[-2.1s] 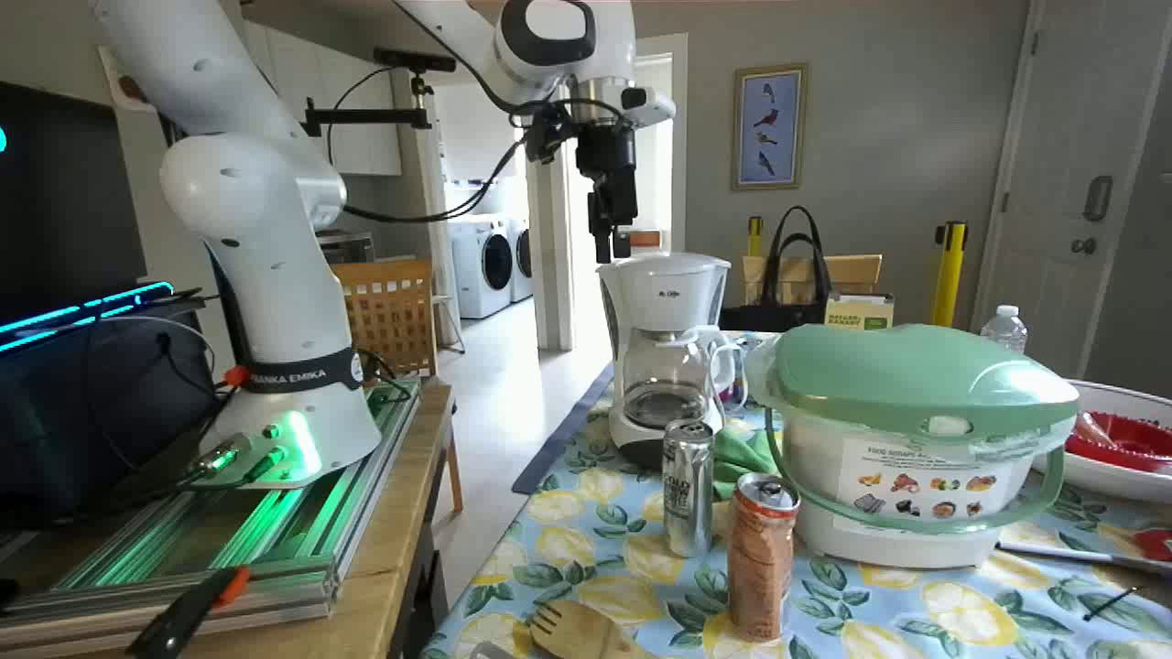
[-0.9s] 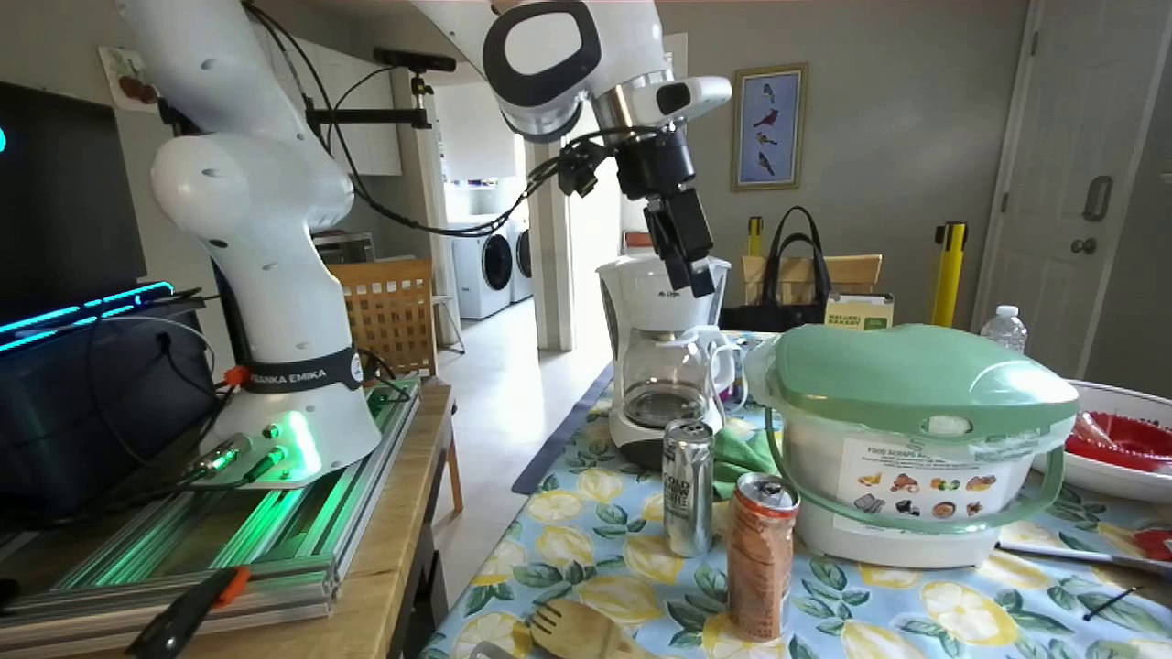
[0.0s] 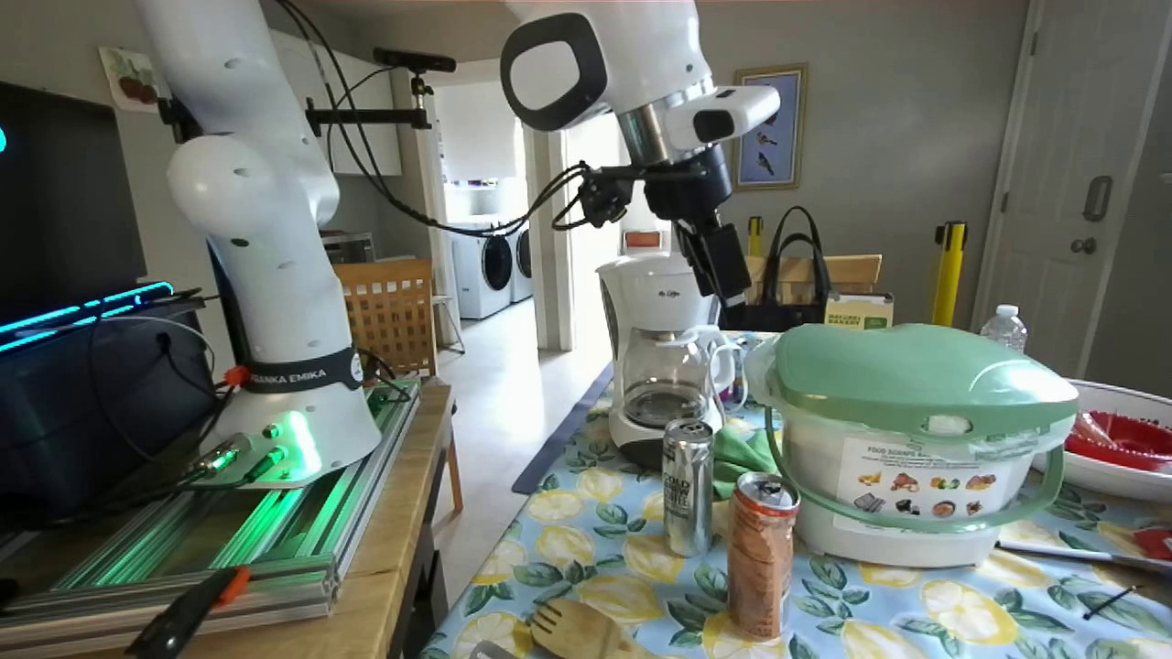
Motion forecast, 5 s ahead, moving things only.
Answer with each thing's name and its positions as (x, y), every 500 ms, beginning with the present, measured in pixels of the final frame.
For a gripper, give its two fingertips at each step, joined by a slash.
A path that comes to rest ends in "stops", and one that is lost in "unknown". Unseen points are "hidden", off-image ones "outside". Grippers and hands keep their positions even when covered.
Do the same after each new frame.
gripper: (737, 323)/(712, 295) (762, 370)/(730, 337) (808, 386)/(762, 350) (805, 384)/(760, 349) (835, 371)/(782, 336) (856, 378)/(804, 332) (861, 413)/(812, 358) (870, 424)/(824, 363) (882, 423)/(845, 356) (880, 430)/(847, 360) (884, 430)/(855, 359)

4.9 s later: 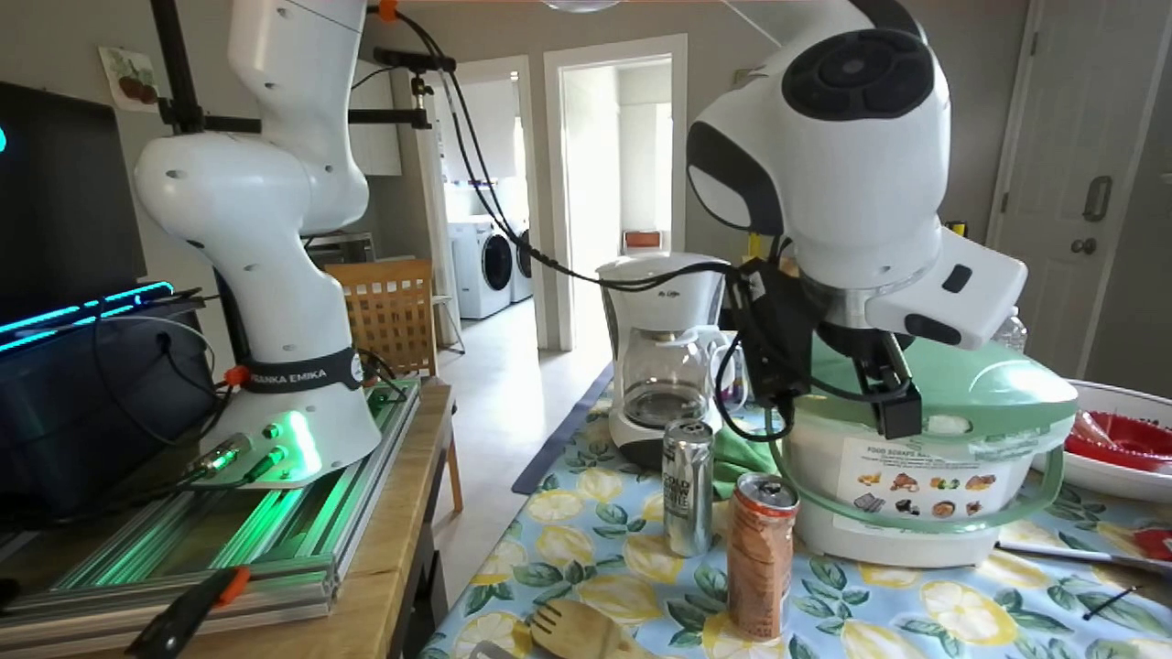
white compost bin with green lid: (912, 441) (912, 441) (912, 441) (912, 441) (912, 439) (910, 437) (908, 435) (904, 428) (902, 424) stops
gripper: (883, 431)/(852, 360) (883, 439)/(857, 366) (889, 438)/(863, 364) (900, 433)/(876, 358) (892, 436)/(870, 360) (888, 435)/(866, 360) (891, 432)/(870, 360) (897, 409)/(886, 374) (899, 403)/(885, 362) (891, 408)/(866, 338) (878, 410)/(854, 341)

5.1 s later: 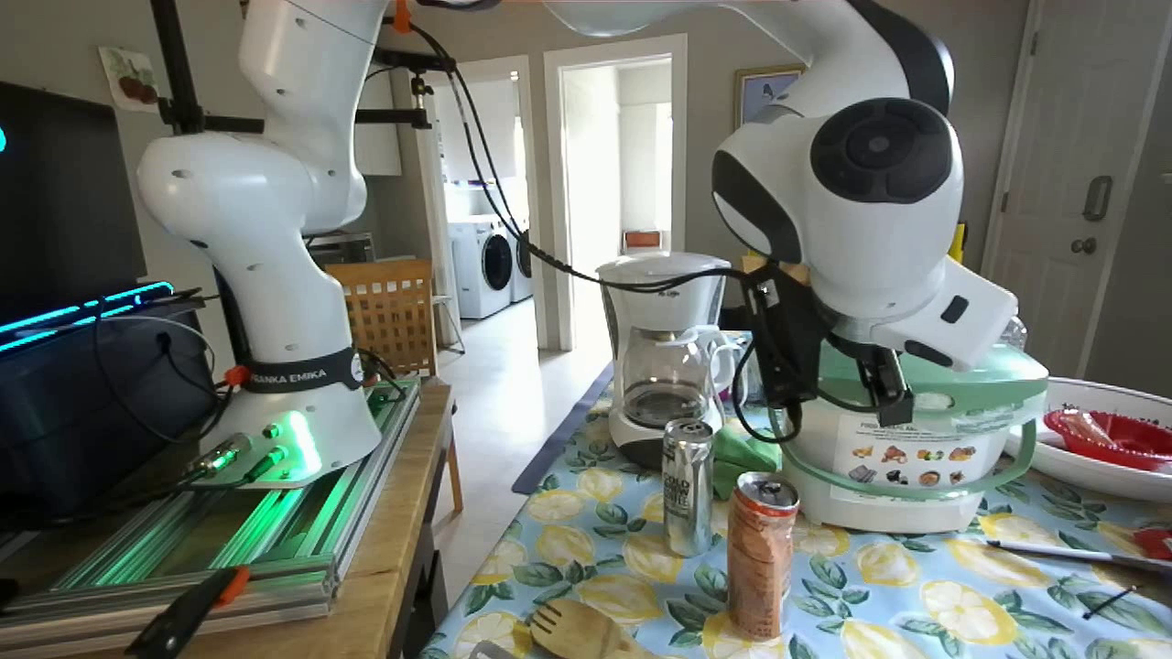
gripper: (875, 411)/(852, 342) (873, 412)/(852, 343) (879, 409)/(860, 338) (885, 399)/(862, 329) (890, 361)/(861, 297) (891, 332)/(853, 272) (888, 294)/(844, 242) (881, 332)/(842, 279) (855, 400)/(824, 337) (873, 406)/(837, 341) (895, 398)/(855, 334)

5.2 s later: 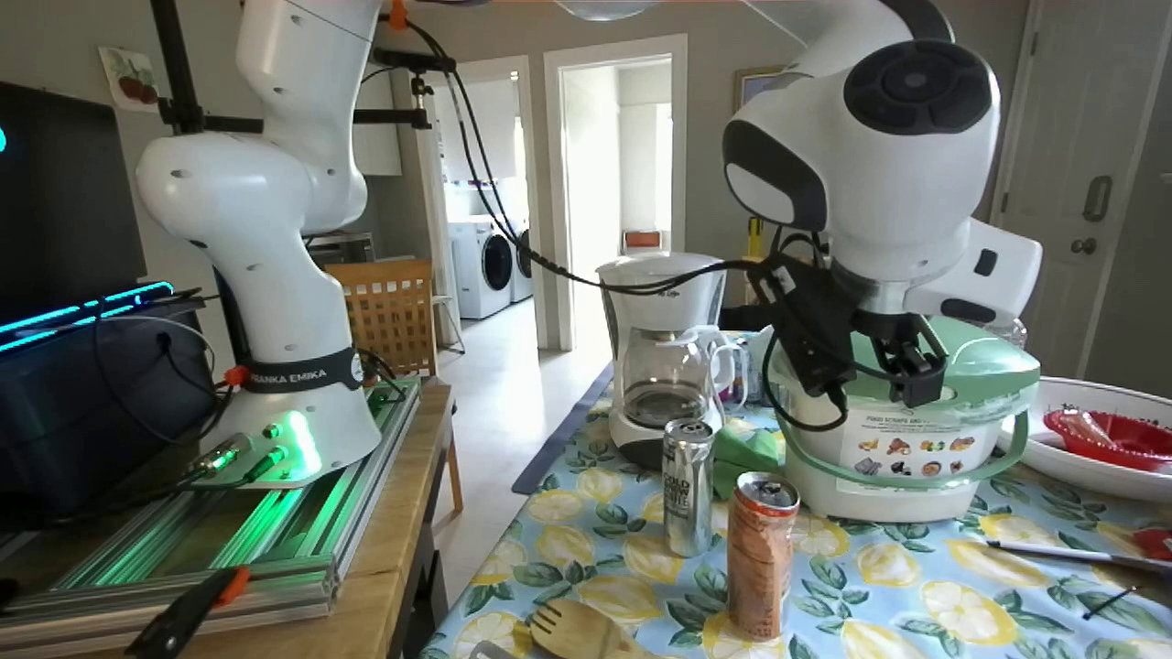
white compost bin with green lid: (899, 414) (899, 414) (899, 414) (899, 414) (899, 414) (899, 413) (899, 411) (899, 409) (899, 406) (899, 400) (899, 389)
gripper: (894, 398)/(854, 334) (873, 407)/(842, 341) (883, 395)/(859, 327) (880, 404)/(859, 335) (887, 401)/(867, 331) (886, 409)/(867, 338) (890, 405)/(872, 334) (902, 392)/(881, 321) (911, 372)/(887, 302) (916, 344)/(889, 276) (914, 317)/(884, 252)

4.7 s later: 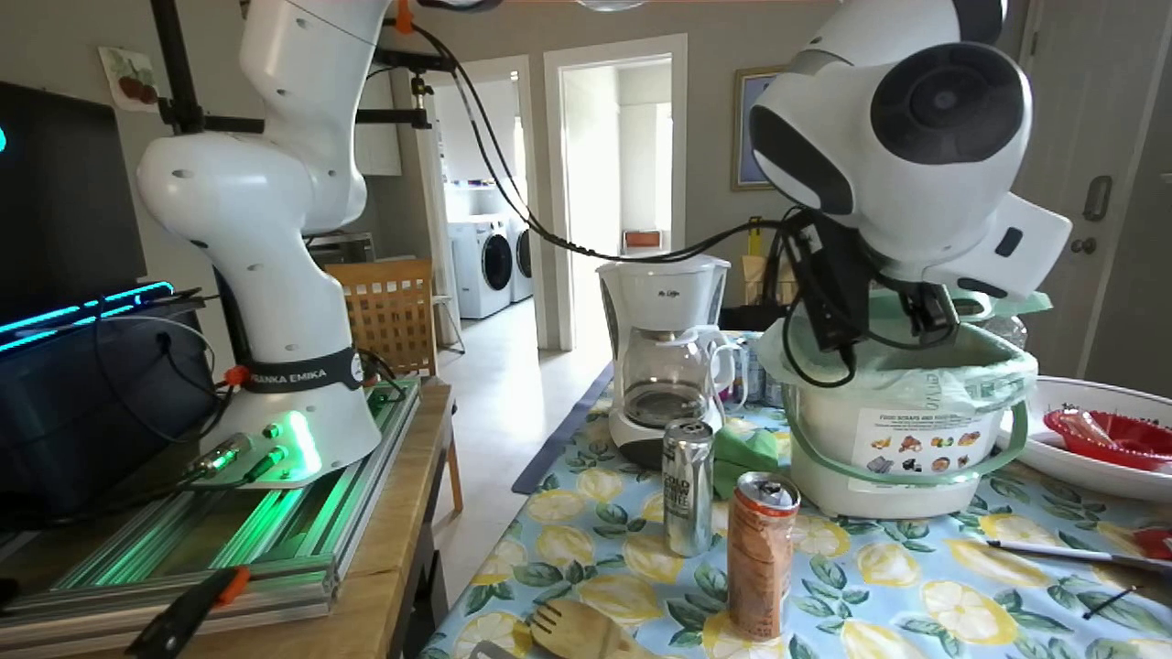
white compost bin with green lid: (899, 397) (899, 381) (897, 367) (895, 358) (894, 353) stops
gripper: (915, 333)/(887, 266) (911, 301)/(880, 238) (911, 264)/(876, 206) (913, 240)/(878, 186) (899, 232)/(867, 180) (890, 222)/(859, 173) (887, 215)/(854, 167) (885, 209)/(853, 162) (887, 202)/(853, 156) (893, 195)/(857, 150) (885, 189)/(849, 146)

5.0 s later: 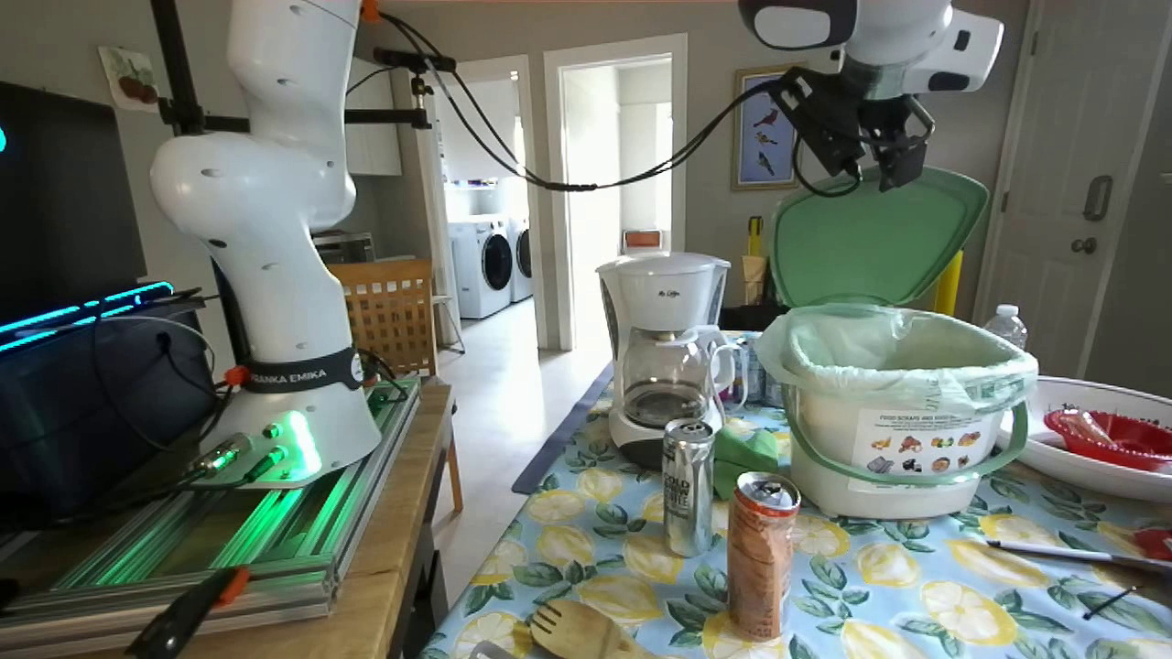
gripper: (885, 189)/(849, 146) (882, 186)/(846, 143) (896, 179)/(857, 139) (894, 178)/(851, 143) (865, 212)/(821, 184) (838, 253)/(810, 219) (808, 330)/(793, 285) (760, 419)/(764, 361) (740, 481)/(749, 416) (746, 511)/(752, 444) (761, 531)/(759, 463)

